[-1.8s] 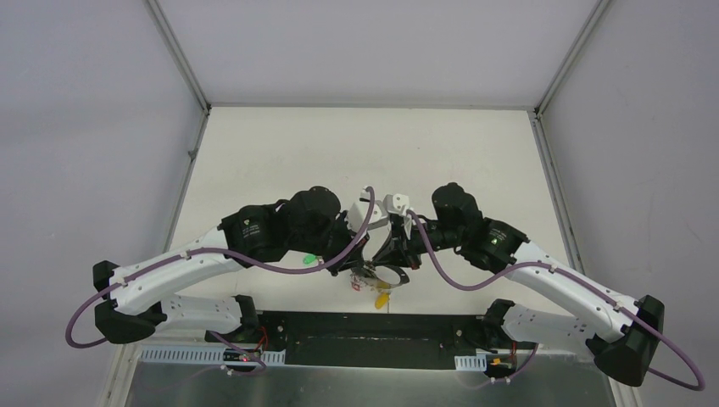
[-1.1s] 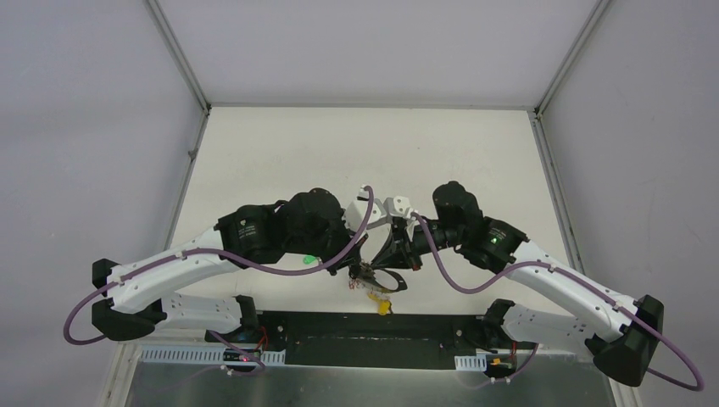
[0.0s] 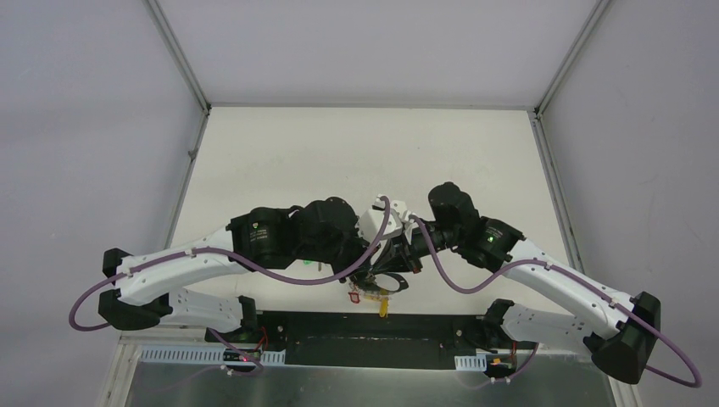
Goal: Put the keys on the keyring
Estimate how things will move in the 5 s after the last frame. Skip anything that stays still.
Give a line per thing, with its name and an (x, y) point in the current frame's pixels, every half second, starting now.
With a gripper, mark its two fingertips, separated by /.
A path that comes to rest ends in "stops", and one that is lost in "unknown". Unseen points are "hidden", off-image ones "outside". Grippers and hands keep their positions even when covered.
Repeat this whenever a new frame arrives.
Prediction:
robot's left gripper: (372, 268)/(372, 268) (370, 269)/(370, 269) (371, 269)/(371, 269) (354, 267)/(354, 267) (359, 270)/(359, 270) (363, 268)/(363, 268) (371, 267)/(371, 267) (375, 274)/(375, 274) (372, 275)/(372, 275) stops

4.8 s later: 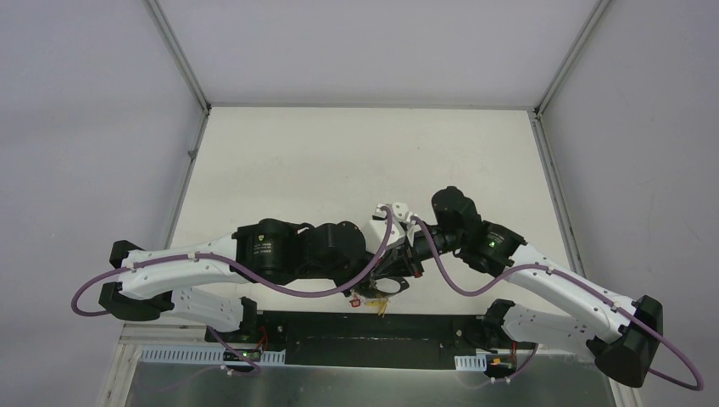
large metal keyring with red and yellow tagged keys: (380, 287) (379, 282) (379, 277) (375, 272) (375, 265) (375, 259) (378, 263) (380, 264) (378, 262) (363, 270) (352, 273)
robot's left gripper: (369, 279)/(369, 279) (367, 280)/(367, 280) (336, 292)/(336, 292) (338, 280)/(338, 281) (356, 253)/(362, 263) (364, 241)/(369, 257) (365, 239)/(368, 248) (373, 245)/(373, 245) (372, 243)/(372, 243) (357, 242)/(357, 242) (343, 245)/(343, 245)
robot's right gripper: (373, 274)/(373, 273) (373, 274)/(373, 274) (374, 261)/(374, 260) (374, 260)/(374, 260) (373, 245)/(373, 245) (373, 241)/(373, 241) (373, 247)/(373, 247) (373, 248)/(373, 247) (372, 247)/(372, 246) (374, 253)/(374, 228) (364, 242)/(364, 220)

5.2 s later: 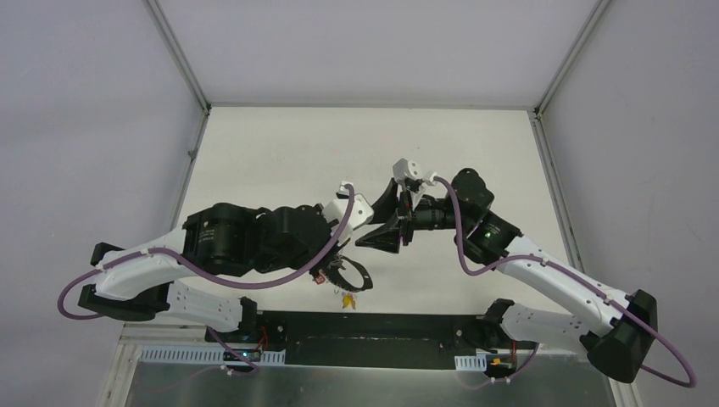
large metal keyring with red and yellow tagged keys: (347, 274) (343, 269) (341, 270) (339, 274) (338, 279) (340, 279) (348, 278) (348, 284) (346, 271) (338, 265) (333, 270)
robot's left gripper: (341, 246)/(341, 246) (334, 248)/(334, 248) (335, 248)/(335, 248) (332, 245)/(334, 249) (309, 242)/(317, 255) (334, 253)/(338, 268) (339, 254)/(341, 262) (341, 261)/(341, 261) (339, 246)/(339, 246) (332, 242)/(332, 242) (322, 251)/(322, 251)
robot's right gripper: (355, 241)/(354, 222) (337, 253)/(335, 241) (332, 252)/(331, 247) (332, 251)/(332, 251) (334, 254)/(334, 254) (338, 256)/(338, 256) (340, 259)/(340, 259) (342, 260)/(342, 260) (347, 267)/(344, 239) (344, 259)/(343, 232) (332, 248)/(330, 233)

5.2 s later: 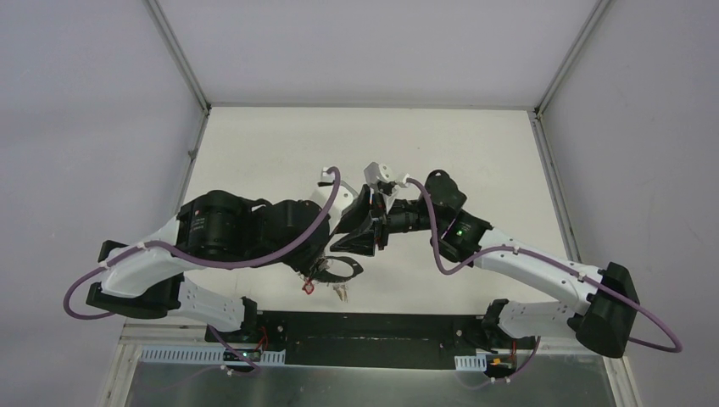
large metal keyring with red and yellow tagged keys: (334, 270) (356, 235) (351, 224) (353, 222) (354, 223) (352, 222) (354, 223) (353, 223) (352, 223) (354, 226) (356, 228)
robot's left gripper: (324, 250)/(324, 250) (347, 216)/(347, 216) (357, 193)/(357, 193) (355, 197)/(355, 197) (350, 199)/(350, 199) (351, 198)/(351, 198) (351, 199)/(351, 199) (349, 200)/(349, 200) (332, 186)/(340, 205) (330, 210)/(335, 222) (337, 205)/(340, 212)
robot's right gripper: (329, 245)/(328, 231) (372, 226)/(374, 211) (367, 224)/(369, 210) (357, 212)/(358, 201) (362, 199)/(364, 185) (351, 204)/(352, 196) (346, 205)/(346, 201) stops

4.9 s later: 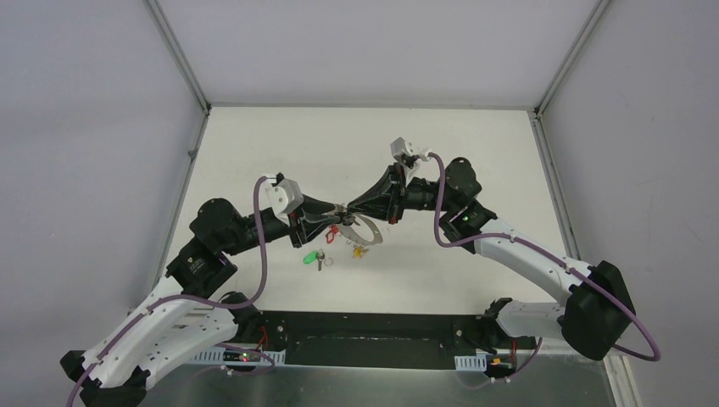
large metal keyring with red and yellow tagged keys: (356, 227) (357, 232) (358, 232) (357, 232) (348, 234) (334, 237) (330, 240) (328, 242) (324, 245) (326, 241) (330, 246)
robot's left gripper: (336, 205)/(340, 213) (343, 205)/(344, 208) (346, 206)/(346, 206) (346, 204)/(346, 204) (337, 208)/(337, 208) (324, 214)/(324, 214) (322, 217)/(322, 217) (321, 218)/(321, 218) (318, 218)/(318, 218) (298, 219)/(307, 235) (310, 227)/(317, 242)
robot's right gripper: (347, 206)/(347, 206) (347, 206)/(347, 206) (349, 207)/(349, 207) (350, 206)/(350, 204) (352, 215)/(354, 196) (340, 224)/(340, 205) (325, 224)/(324, 211) (320, 220)/(320, 215) (318, 219)/(318, 219) (319, 221)/(319, 220) (322, 226)/(322, 225)

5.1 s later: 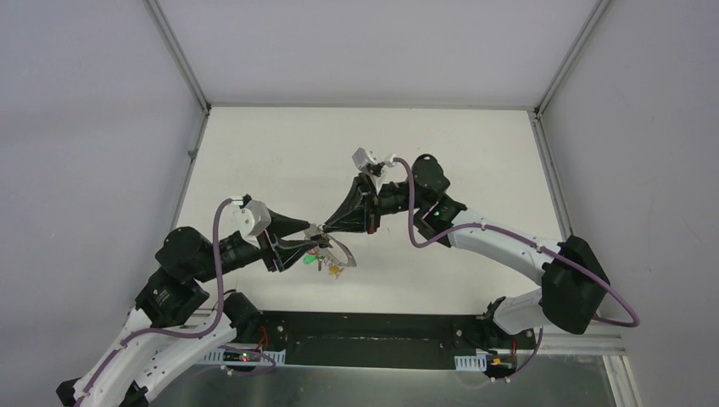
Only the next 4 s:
large metal keyring with red and yellow tagged keys: (331, 248) (333, 254) (335, 255) (334, 251) (327, 246) (318, 249) (315, 249) stops
robot's left gripper: (311, 223)/(318, 238) (323, 226)/(325, 232) (326, 228)/(326, 228) (324, 225)/(324, 225) (321, 220)/(321, 220) (311, 220)/(311, 220) (308, 221)/(308, 221) (305, 222)/(305, 222) (287, 218)/(296, 228)
robot's right gripper: (323, 227)/(323, 227) (323, 228)/(323, 228) (325, 230)/(325, 230) (329, 230)/(326, 208) (329, 226)/(327, 209) (321, 226)/(319, 213) (308, 229)/(306, 220) (302, 226)/(302, 225) (301, 226)/(301, 226)

